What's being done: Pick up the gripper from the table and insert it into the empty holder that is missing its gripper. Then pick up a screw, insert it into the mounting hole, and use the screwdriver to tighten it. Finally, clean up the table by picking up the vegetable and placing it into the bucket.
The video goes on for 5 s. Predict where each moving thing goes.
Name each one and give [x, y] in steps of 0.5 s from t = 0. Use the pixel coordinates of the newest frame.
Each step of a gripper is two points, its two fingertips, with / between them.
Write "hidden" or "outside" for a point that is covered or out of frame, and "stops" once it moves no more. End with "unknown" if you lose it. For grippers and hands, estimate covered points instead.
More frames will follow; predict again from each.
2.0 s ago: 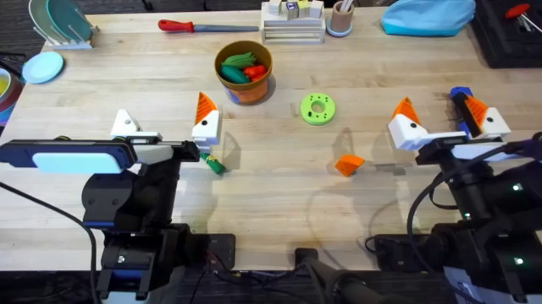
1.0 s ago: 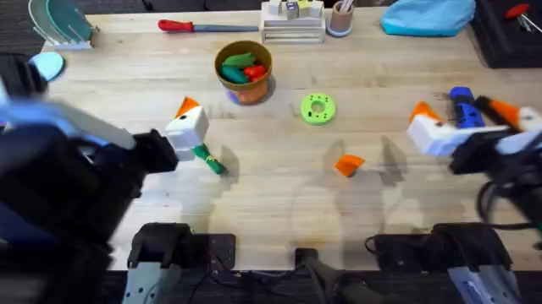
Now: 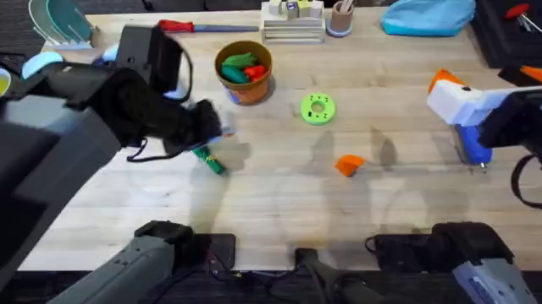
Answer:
left gripper: [161, 142]/[232, 134] [189, 101]/[267, 110] [218, 60]/[302, 85] [238, 38]/[326, 77] [228, 86]/[308, 126] [222, 103]/[299, 142] [227, 113]/[297, 151] stops
right gripper: [440, 69]/[501, 72] [440, 69]/[501, 72] [440, 69]/[501, 72] [440, 69]/[501, 72] [440, 69]/[501, 72] [440, 69]/[501, 72] [440, 69]/[501, 72] [440, 69]/[501, 72] [400, 105]/[444, 102] [348, 158]/[384, 138] [338, 168]/[367, 151]

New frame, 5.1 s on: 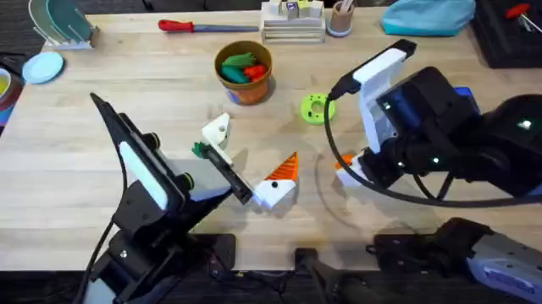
orange gripper finger: [349, 165] [344, 153] [315, 112] [269, 120] [260, 126] [255, 125] [254, 127] [252, 136] [250, 132] stops
left gripper: [227, 113]/[297, 151] [227, 113]/[297, 151] [229, 114]/[299, 154] [238, 118]/[304, 164] [240, 119]/[305, 165] [236, 117]/[303, 160] [235, 117]/[302, 159] [240, 117]/[306, 166] [239, 117]/[305, 165] [235, 117]/[302, 159] [240, 118]/[301, 157]
right gripper: [338, 167]/[366, 152] [342, 153]/[351, 147] [314, 109]/[322, 106] [271, 115]/[277, 121] [264, 120]/[272, 128] [261, 120]/[270, 129] [259, 121]/[268, 132] [258, 128]/[267, 139] [253, 124]/[262, 134] [246, 125]/[254, 136] [242, 124]/[251, 136]

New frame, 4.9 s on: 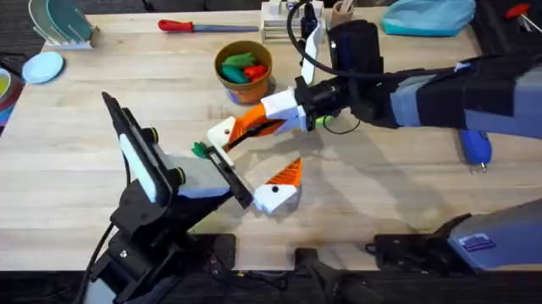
left gripper: [233, 117]/[301, 156] [269, 124]/[304, 161] [271, 126]/[305, 163] stops
right gripper: [242, 123]/[251, 135] [240, 126]/[252, 142] [252, 109]/[264, 120] [265, 91]/[276, 99] [278, 74]/[288, 78] [290, 109]/[306, 103] [299, 122]/[314, 113] [302, 120]/[314, 113] [304, 118]/[313, 113] stops

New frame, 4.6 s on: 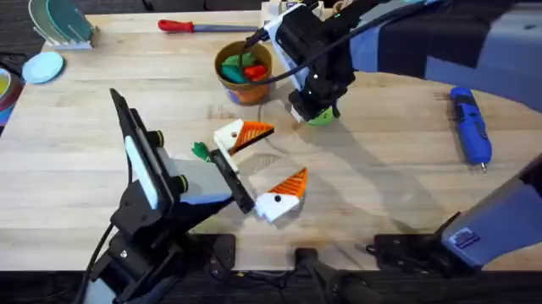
right gripper: [306, 117]/[312, 112] [306, 116]/[311, 112] [304, 108]/[309, 105] [293, 73]/[298, 71] [253, 98]/[258, 100] [229, 126]/[235, 127] [231, 133]/[237, 133] stops

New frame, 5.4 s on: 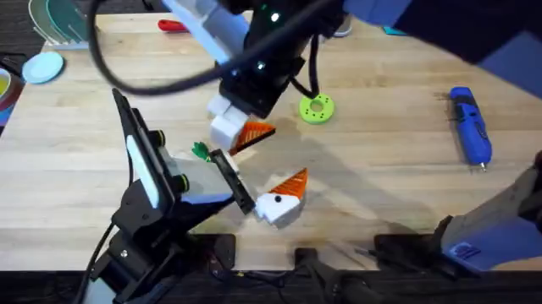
orange gripper finger: [251, 134] [251, 134] [251, 134] [251, 134] [251, 134] [254, 138] [257, 142] [261, 145] stops
small black screw: hidden [235, 134] [235, 134] [235, 134] [235, 134] [238, 140] [241, 145] [244, 150] stops
left gripper: [275, 129]/[307, 167] [275, 129]/[307, 167] [275, 129]/[307, 167] [275, 129]/[307, 167] [275, 129]/[307, 167] [277, 132]/[299, 158] [279, 134]/[291, 149] [281, 137]/[284, 139] stops
right gripper: [228, 144]/[226, 118] [252, 83]/[268, 49] [329, 106]/[360, 68] [345, 140]/[365, 96] [361, 174]/[369, 125] [384, 146]/[402, 108] [407, 119]/[434, 91] [430, 91]/[467, 74] [432, 101]/[474, 90] [434, 112]/[482, 105] [439, 115]/[483, 111]

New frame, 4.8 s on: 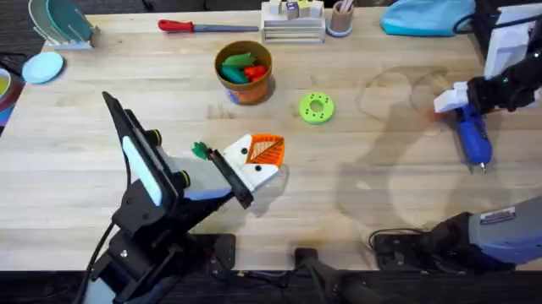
blue electric screwdriver: [471, 127] [470, 127] [469, 127] [468, 120] [489, 75] [452, 24] [365, 28] [293, 51] [263, 60] [254, 60] [250, 59]
right gripper: [437, 116]/[485, 111] [441, 113]/[479, 111] [445, 110]/[474, 111] [453, 101]/[478, 105] [480, 46]/[508, 51] outside [341, 0]/[364, 0] [289, 20]/[314, 0] [245, 41]/[269, 5] [236, 47]/[259, 10] [232, 46]/[254, 12]

